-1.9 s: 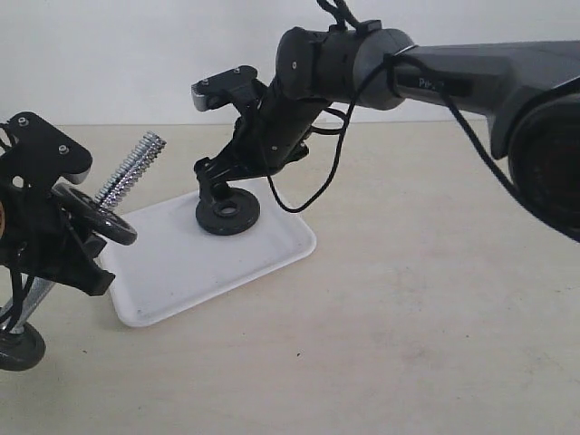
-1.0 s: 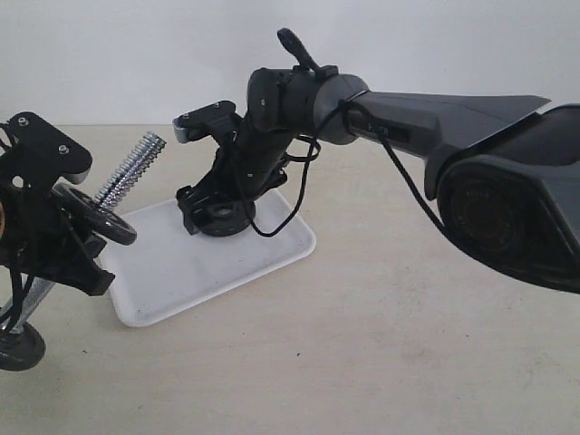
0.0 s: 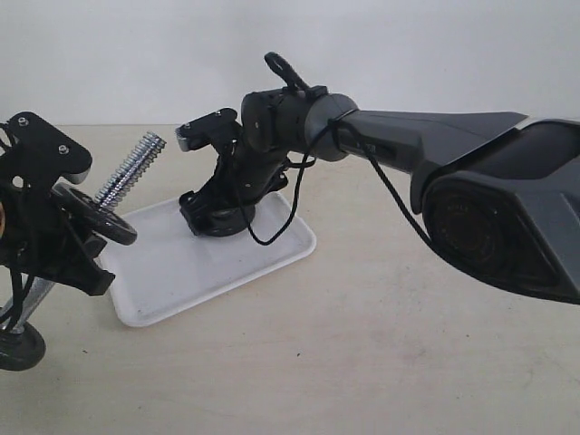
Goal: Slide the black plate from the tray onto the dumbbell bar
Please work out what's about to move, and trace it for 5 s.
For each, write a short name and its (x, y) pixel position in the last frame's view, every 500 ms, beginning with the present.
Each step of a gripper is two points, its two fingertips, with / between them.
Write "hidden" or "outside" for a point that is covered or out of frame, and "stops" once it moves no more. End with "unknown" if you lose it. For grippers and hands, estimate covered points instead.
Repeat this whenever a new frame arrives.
black weight plate: (224, 214) (219, 216) (215, 217) (214, 218) (214, 221) (236, 222) (233, 214) (244, 201) (249, 199) (249, 199) (254, 208)
robot's right gripper: (195, 232)/(252, 202) (180, 235)/(237, 202) (187, 241)/(242, 205) (190, 240)/(237, 208) (193, 245)/(238, 212) (211, 241)/(255, 206) (210, 235)/(255, 200) (210, 220)/(257, 191) (228, 212)/(274, 189) (227, 212)/(273, 189) (226, 219)/(273, 197)

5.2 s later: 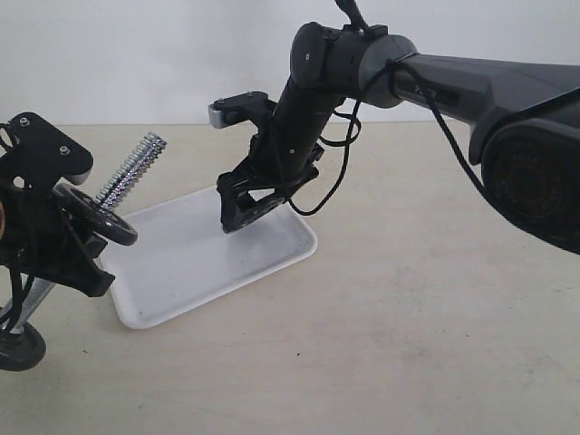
black weight plate: (256, 211) (260, 233) (241, 247) stops
chrome dumbbell bar with plates: (74, 249) (74, 249) (74, 249) (66, 256) (53, 267) (59, 263) (65, 258) (63, 257) stops
robot's left gripper: (84, 228)/(102, 243) (84, 228)/(102, 243) (84, 228)/(102, 243) (84, 228)/(102, 243) (61, 250)/(79, 264) (69, 243)/(88, 257) (74, 239)/(92, 253) (72, 238)/(90, 252) (68, 233)/(86, 247) stops
robot's right gripper: (230, 225)/(276, 203) (238, 244)/(283, 219) (254, 230)/(254, 230) (193, 251)/(236, 238) (185, 264)/(245, 221) (199, 247)/(256, 201) (206, 235)/(264, 194) (205, 255)/(264, 216) (208, 263)/(267, 224) (213, 273)/(271, 234) (213, 275)/(271, 236)

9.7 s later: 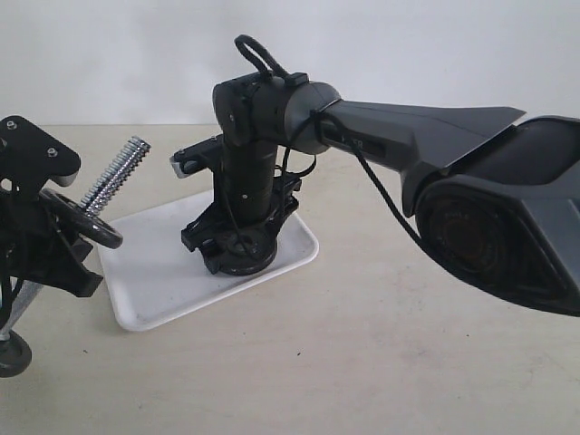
black weight plate: (243, 248) (243, 248) (241, 250) (240, 251) (244, 252) (274, 236) (247, 206) (235, 155) (224, 129) (216, 101) (208, 125)
white tray: (205, 253) (205, 253) (205, 253) (205, 253) (208, 252) (223, 248) stops
robot's right gripper: (214, 270)/(267, 238) (214, 270)/(267, 238) (213, 270)/(276, 236) (207, 281)/(270, 244) (210, 282)/(264, 248) (256, 251)/(305, 227) (216, 221)/(266, 207) (212, 149)/(258, 159) (195, 126)/(241, 146) (182, 72)/(232, 104) (184, 106)/(236, 140)

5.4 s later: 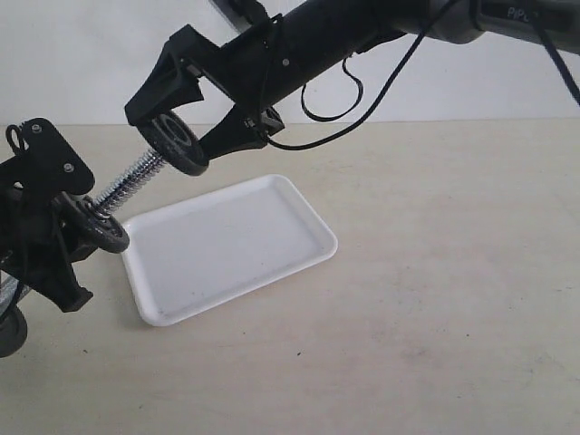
black weight plate: (173, 141) (184, 140) (187, 141) (176, 151) (175, 155) (179, 143) stops
chrome dumbbell bar with plates: (63, 248) (63, 248) (63, 248) (63, 248) (63, 248) (63, 248) (63, 248) (61, 245) (74, 236) (80, 233) (82, 235)
robot's left gripper: (76, 226)/(90, 245) (76, 226)/(90, 245) (76, 226)/(90, 245) (76, 227)/(90, 245) (75, 227)/(90, 245) (75, 227)/(90, 245) (75, 227)/(90, 245) (73, 224)/(88, 241) (91, 210)/(106, 228) (91, 210)/(106, 228) (95, 214)/(109, 233)
robot's right gripper: (134, 119)/(193, 153) (154, 119)/(211, 151) (153, 121)/(211, 152) (131, 137)/(190, 167) (131, 142)/(190, 171) (142, 122)/(197, 155) stops

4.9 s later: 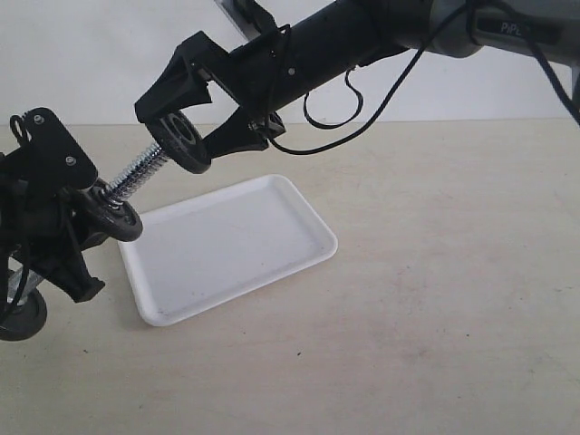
black weight plate: (178, 140) (173, 154) (168, 168) (174, 179) (183, 186) (183, 191) (167, 205) (124, 240) (102, 240) (86, 232) (90, 227)
chrome dumbbell bar with plates: (81, 235) (86, 234) (90, 234) (99, 235) (106, 238) (109, 240) (99, 251) (72, 277) (63, 286) (57, 289) (58, 282)
robot's left gripper: (95, 214)/(109, 233) (104, 211)/(118, 231) (106, 211)/(119, 230) (124, 220)/(136, 239) (125, 220)/(138, 238) (130, 223)/(142, 241) (126, 229)/(138, 247) (85, 263)/(100, 279) (89, 268)/(106, 281) (62, 265)/(82, 272) (65, 259)/(85, 265)
robot's right gripper: (140, 118)/(194, 152) (121, 151)/(181, 176) (124, 161)/(183, 179) (138, 171)/(196, 184) (140, 174)/(198, 185) (130, 188)/(197, 189) (124, 143)/(190, 142) (186, 84)/(245, 94) (207, 109)/(262, 107) stops

